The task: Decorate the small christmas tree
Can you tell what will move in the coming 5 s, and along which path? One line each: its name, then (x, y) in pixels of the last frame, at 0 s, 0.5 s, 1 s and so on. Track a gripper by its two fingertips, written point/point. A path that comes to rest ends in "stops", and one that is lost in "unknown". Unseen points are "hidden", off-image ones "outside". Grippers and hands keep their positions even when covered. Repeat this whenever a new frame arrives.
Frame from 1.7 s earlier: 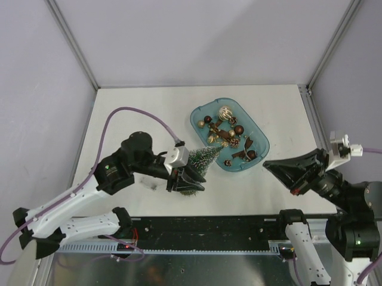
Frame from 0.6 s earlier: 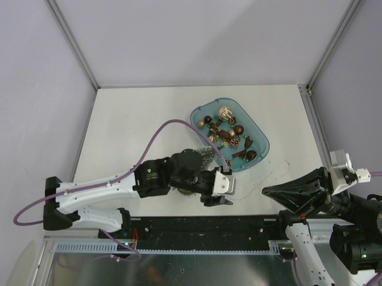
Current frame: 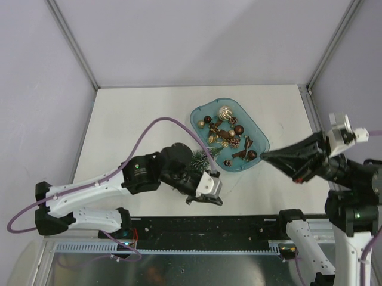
small frosted green christmas tree: (193, 170) (193, 170) (193, 170) (193, 171) (190, 176) (187, 181) (185, 185) (187, 181) stops
thin wire string lights: (233, 173) (203, 153) (178, 137) (174, 137) (174, 138) (175, 138) (176, 138) (191, 142) (208, 147) (217, 154) (222, 164)
robot's left gripper: (222, 205)/(222, 205) (213, 194)/(213, 194) (196, 199)/(196, 199) (180, 195)/(180, 195) (177, 203)/(177, 203) (185, 202)/(184, 205) (176, 206)/(175, 207) (174, 174)/(174, 174) (165, 153)/(178, 172) (160, 149)/(175, 168) (150, 144)/(168, 158)
robot's right gripper: (261, 150)/(261, 150) (215, 115)/(215, 115) (189, 116)/(189, 116) (178, 110)/(178, 110) (178, 114)/(178, 114) (195, 111)/(195, 111) (186, 105)/(186, 105) (201, 103)/(201, 103) (221, 104)/(221, 104) (238, 119)/(238, 119) (254, 139)/(254, 139)

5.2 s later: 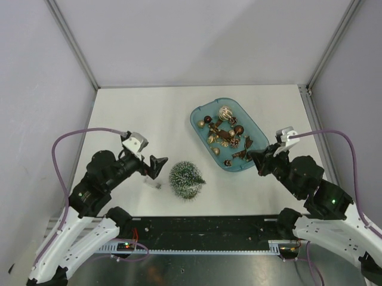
small frosted green christmas tree: (186, 180) (188, 178) (191, 178) (191, 167) (188, 151) (187, 147) (186, 150) stops
clear battery box: (152, 182) (152, 182) (152, 182) (155, 182) (157, 180) (158, 179) (158, 179) (158, 179) (158, 179) (159, 178) hidden
thin wire string lights: (222, 169) (219, 175) (215, 184) (212, 175) (207, 160) (203, 159) (200, 167) (198, 168) (195, 171) (192, 173) (189, 172)
robot's left gripper: (149, 143)/(167, 157) (174, 149)/(178, 176) (190, 159)/(190, 173) (188, 147)/(188, 147) (185, 134)/(185, 134) (181, 132)/(183, 134) (172, 124)/(184, 144) (155, 135)/(166, 155) (180, 176)/(179, 188) (184, 171)/(182, 194) (185, 179)/(185, 184)
robot's right gripper: (250, 151)/(250, 151) (239, 166)/(239, 166) (229, 178)/(229, 178) (236, 157)/(236, 157) (231, 137)/(231, 137) (221, 145)/(221, 145) (220, 169)/(220, 169) (219, 170)/(219, 170) (209, 183)/(209, 183) (204, 187)/(204, 187) (199, 186)/(199, 186)

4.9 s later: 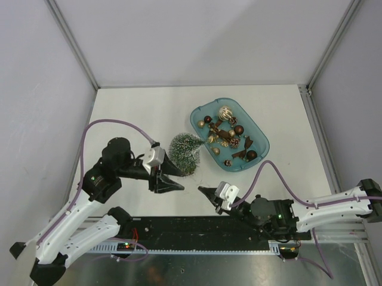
small frosted green christmas tree: (185, 153) (185, 153) (185, 153) (185, 153) (184, 152) (184, 152) (184, 152) (181, 149) (183, 157) (186, 165) (188, 169)
thin wire string lights: (190, 173) (180, 168) (168, 158) (164, 151) (163, 144) (161, 140) (161, 139) (159, 139) (164, 141) (168, 142) (177, 142)
robot's left gripper: (186, 176)/(185, 187) (171, 179)/(171, 179) (140, 149)/(140, 149) (121, 138)/(121, 138) (117, 131)/(117, 131) (120, 109)/(120, 109) (122, 103)/(122, 103) (115, 117)/(115, 117) (102, 125)/(102, 125) (122, 114)/(122, 114) (177, 91)/(178, 92)
robot's right gripper: (199, 187)/(199, 187) (204, 179)/(204, 179) (202, 180)/(202, 180) (192, 187)/(194, 183) (197, 178)/(207, 165) (203, 147)/(219, 133) (181, 147)/(197, 131) (185, 137)/(185, 137) (201, 138)/(201, 138) (196, 173)/(196, 173) (193, 169)/(193, 169)

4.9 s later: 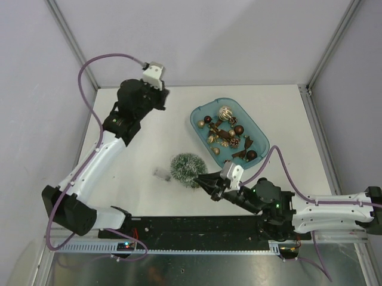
small frosted green christmas tree: (188, 170) (186, 162) (192, 153) (193, 155) (193, 154) (193, 154) (193, 154) (193, 154) (195, 154) stops
thin wire string lights: (176, 142) (187, 144) (198, 146) (198, 146) (198, 146) (193, 150) stops
robot's left gripper: (168, 90)/(169, 91) (215, 107)/(216, 108) (230, 114)/(231, 116) (230, 113)/(231, 115) (230, 116)/(230, 117) (195, 75)/(211, 93) (158, 78)/(175, 94) (169, 126)/(180, 140) (176, 143)/(184, 159) (159, 140)/(171, 157) (152, 129)/(166, 141)
robot's right gripper: (191, 175)/(191, 175) (180, 164)/(180, 164) (192, 168)/(204, 151) (235, 158)/(252, 143) (252, 127)/(270, 125) (233, 132)/(246, 127) (228, 135)/(241, 131) (217, 155)/(227, 152) (201, 165)/(210, 163) (213, 149)/(225, 148) (231, 146)/(245, 147)

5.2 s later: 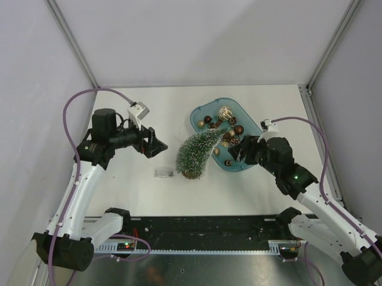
pinecone ornament: (234, 142) (234, 142) (234, 142) hidden hidden (249, 133) (252, 128) (257, 121) (239, 132) (204, 145) (191, 135)
brown bow with gold berries: (218, 132) (218, 132) (218, 132) (218, 132) (221, 131) (245, 153) (243, 146) (243, 142) (230, 153) (190, 167) (177, 164)
robot's left gripper: (154, 134)/(167, 146) (145, 134)/(160, 140) (144, 140)/(159, 144) (144, 142)/(159, 148) (145, 143)/(160, 148) (146, 143)/(161, 149) (146, 144)/(161, 151) (147, 145)/(161, 151) (148, 144)/(162, 151) (150, 134)/(164, 141) (156, 134)/(170, 144)
robot's right gripper: (230, 148)/(243, 148) (231, 138)/(245, 139) (234, 145)/(246, 145) (232, 143)/(241, 143) (234, 138)/(239, 138) (248, 134)/(254, 134) (245, 136)/(250, 136) (258, 121)/(263, 119) (248, 128)/(251, 124) (191, 158)/(195, 152) (193, 136)/(199, 131)

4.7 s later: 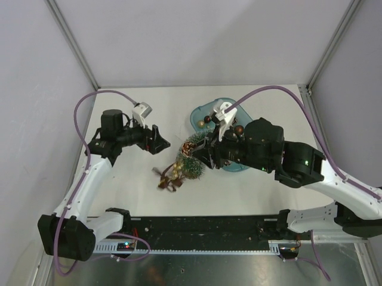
pinecone ornament: (189, 149) (193, 126) (200, 114) (214, 112) (219, 119) (224, 131) hidden (220, 149) hidden hidden hidden
brown bow with gold berries: (170, 176) (182, 155) (182, 145) (184, 139) (184, 138) (186, 135) (189, 132) (186, 130) stops
robot's left gripper: (157, 135)/(170, 143) (154, 135)/(168, 145) (144, 130)/(159, 142) (167, 136)/(172, 151) (173, 142)/(177, 159) (174, 145)/(177, 156) (176, 146)/(177, 151) (176, 146)/(177, 150) (170, 138)/(175, 150) (133, 114)/(147, 120) (126, 139)/(141, 137)
robot's right gripper: (191, 150)/(195, 145) (194, 127)/(199, 121) (201, 117)/(207, 112) (213, 116)/(219, 111) (226, 117)/(232, 113) (224, 133)/(229, 129) (227, 146)/(231, 143) (218, 153)/(223, 149) (226, 144)/(233, 140) (237, 127)/(248, 129) (231, 134)/(241, 135)

